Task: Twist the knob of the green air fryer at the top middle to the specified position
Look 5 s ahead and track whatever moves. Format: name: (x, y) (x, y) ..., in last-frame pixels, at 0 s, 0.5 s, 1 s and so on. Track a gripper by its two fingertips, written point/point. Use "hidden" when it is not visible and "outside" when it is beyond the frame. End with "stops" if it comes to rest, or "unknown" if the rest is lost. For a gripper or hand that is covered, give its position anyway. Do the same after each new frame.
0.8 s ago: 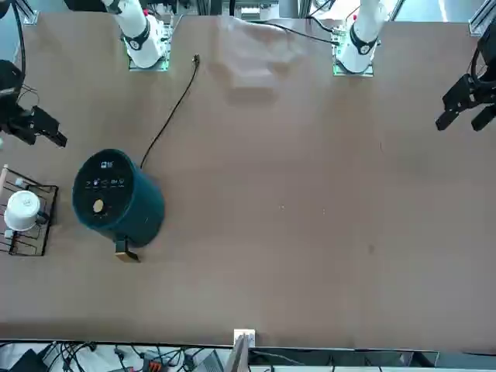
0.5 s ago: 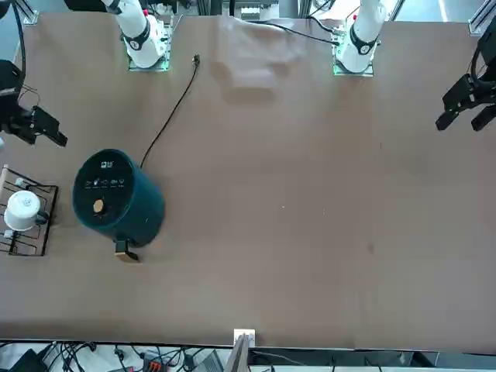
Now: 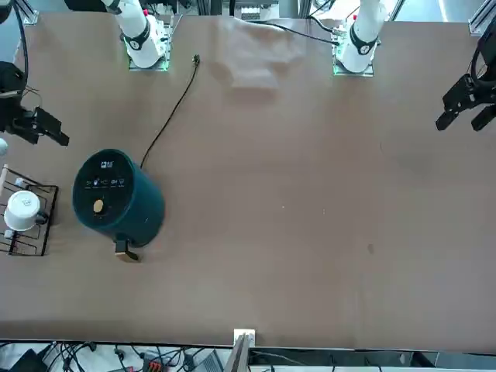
left gripper: (68, 140)/(65, 145) (72, 150)/(69, 154) (91, 177)/(88, 182) (101, 187)/(96, 192) (105, 197)/(98, 201) (105, 200)/(97, 204) (104, 202)/(96, 206) stops

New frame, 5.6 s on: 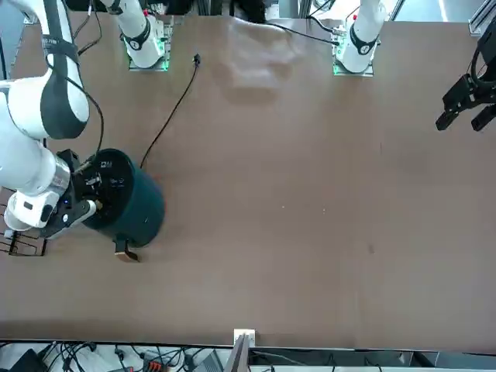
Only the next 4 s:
left gripper: (99, 202)/(97, 209) (97, 203)/(98, 210) (95, 203)/(98, 210) (95, 202)/(99, 208) (98, 195)/(100, 201) (93, 184)/(92, 190) (83, 174)/(80, 179) (74, 161)/(71, 165) (66, 146)/(62, 151)

